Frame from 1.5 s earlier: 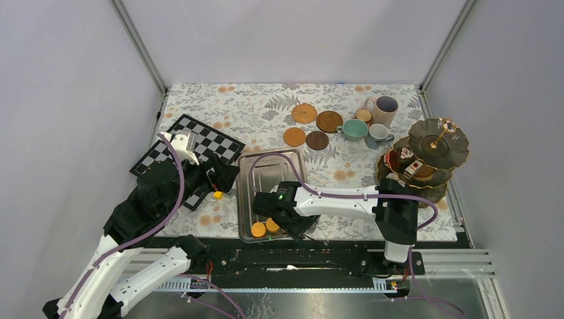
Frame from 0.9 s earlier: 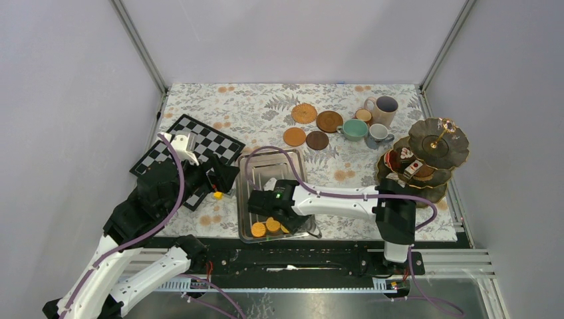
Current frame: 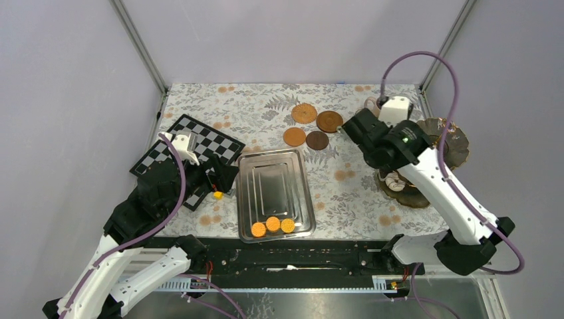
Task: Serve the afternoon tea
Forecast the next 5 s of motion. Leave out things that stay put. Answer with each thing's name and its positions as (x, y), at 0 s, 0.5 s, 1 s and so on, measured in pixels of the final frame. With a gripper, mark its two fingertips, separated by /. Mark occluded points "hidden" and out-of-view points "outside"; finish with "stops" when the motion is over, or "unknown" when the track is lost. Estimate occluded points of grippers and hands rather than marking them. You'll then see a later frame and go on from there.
orange macaron: (273, 224) (273, 224) (273, 224) (273, 224) (273, 224) hidden hidden hidden hidden (293, 168) (379, 122)
black-tipped metal tongs: hidden hidden hidden hidden (388, 138) (336, 184) (293, 224) hidden hidden (298, 208) hidden
robot's right gripper: (381, 146)/(399, 149) (403, 150)/(420, 155) (403, 155)/(421, 160) (400, 154)/(423, 159) (376, 147)/(398, 148) (303, 226)/(316, 212) (299, 242)/(307, 222) (300, 243)/(306, 224) (302, 240)/(308, 224) (304, 200)/(316, 189) (370, 159)/(388, 160)

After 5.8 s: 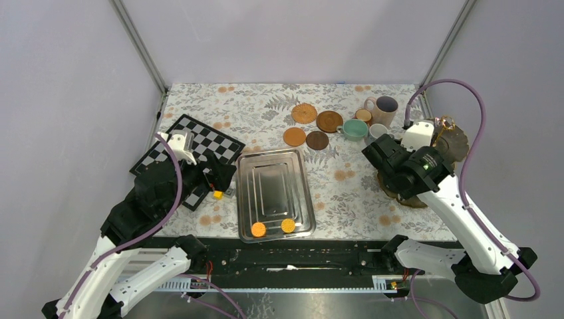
orange macaron: (258, 229) (258, 229) (258, 229) (258, 229) (258, 229) hidden hidden hidden (276, 210) hidden hidden
black-tipped metal tongs: hidden hidden hidden (363, 163) (279, 218) hidden hidden hidden (305, 183) (294, 208) (294, 217)
robot's right gripper: (402, 167)/(421, 172) (404, 170)/(422, 175) (402, 170)/(427, 176) (350, 163)/(370, 158) (282, 236)/(291, 219) (279, 249)/(286, 230) (284, 248)/(290, 231) (287, 231)/(294, 218) (292, 190)/(303, 182) (287, 219)/(297, 207) (293, 229)/(303, 213)

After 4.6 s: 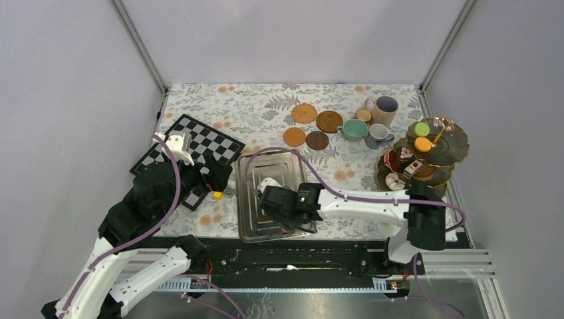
orange macaron: hidden hidden hidden (280, 199) (298, 172) (320, 137) hidden (435, 116) (437, 119) (440, 122) hidden
black-tipped metal tongs: (293, 214) (294, 219) (295, 222) (297, 220) (310, 194) (326, 165) hidden hidden hidden hidden hidden
robot's right gripper: (289, 224)/(298, 211) (294, 230)/(304, 214) (298, 236)/(307, 219) (302, 233)/(309, 219) (299, 210)/(310, 200) (342, 159)/(358, 157) (397, 151)/(415, 154) (410, 148)/(428, 152) (411, 150)/(429, 154) stops

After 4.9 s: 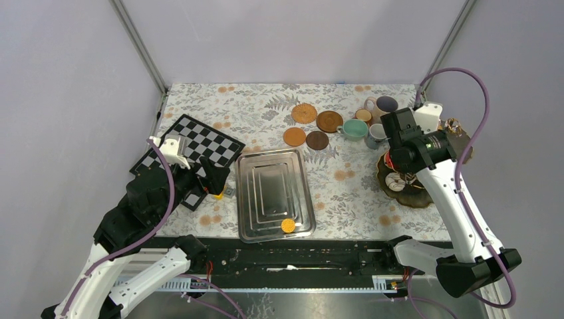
black-tipped metal tongs: hidden (398, 137) (319, 186) (299, 213) (291, 229) (289, 236) (288, 238) (287, 239) (287, 231) (289, 206) (284, 202)
robot's right gripper: (410, 152)/(433, 158) (387, 144)/(409, 147) (313, 192)/(328, 184) (298, 237)/(317, 228) (287, 247)/(305, 235) (289, 250)/(307, 240) (291, 254)/(308, 243) (292, 252)/(307, 242) (289, 245)/(302, 236) (288, 218)/(302, 212) (288, 218)/(302, 209)

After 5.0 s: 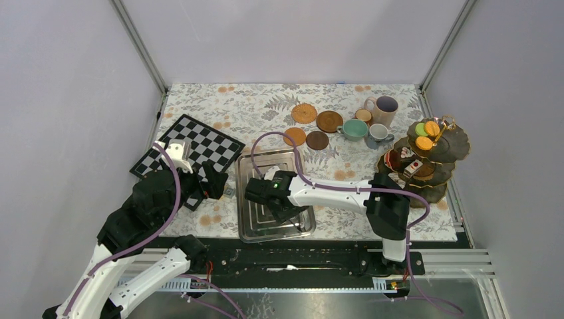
orange macaron: hidden hidden hidden hidden hidden hidden hidden hidden (421, 115) hidden (446, 139)
black-tipped metal tongs: (284, 202) (284, 203) (285, 206) (286, 207) (287, 205) (290, 190) (308, 167) hidden (408, 149) (421, 157) (426, 159)
robot's right gripper: (288, 218)/(303, 209) (287, 218)/(302, 208) (292, 220)/(305, 210) (292, 222)/(307, 211) (294, 221)/(306, 212) (285, 208)/(298, 200) (315, 166)/(332, 165) (374, 150)/(392, 153) (401, 159)/(419, 165) (411, 170)/(429, 178) (414, 174)/(433, 184)

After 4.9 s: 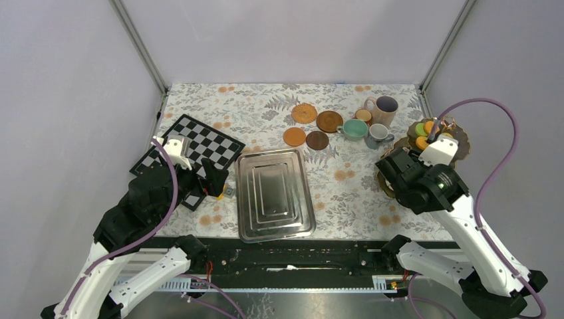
black-tipped metal tongs: (425, 159) (429, 162) (375, 176) (320, 190) (276, 199) stops
dark brown round coaster: (317, 140) (317, 140) (317, 140) (317, 140) (317, 140) (317, 140) hidden (317, 140) (319, 142) (334, 157) (353, 172)
robot's left gripper: (200, 166)/(228, 170) (201, 166)/(229, 170) (207, 163)/(235, 167) (208, 138)/(238, 141) (225, 111)/(255, 112) (210, 111)/(241, 112) (211, 120)/(242, 122) (212, 121)/(243, 124) stops
robot's right gripper: (413, 174)/(431, 183) (414, 173)/(437, 184) (371, 167)/(391, 163) (297, 196)/(312, 191) (270, 208)/(288, 203) (262, 213)/(286, 207) (317, 154)/(333, 156) (321, 142)/(325, 142) (324, 143)/(326, 143) (340, 159)/(344, 158) (366, 173)/(372, 173)

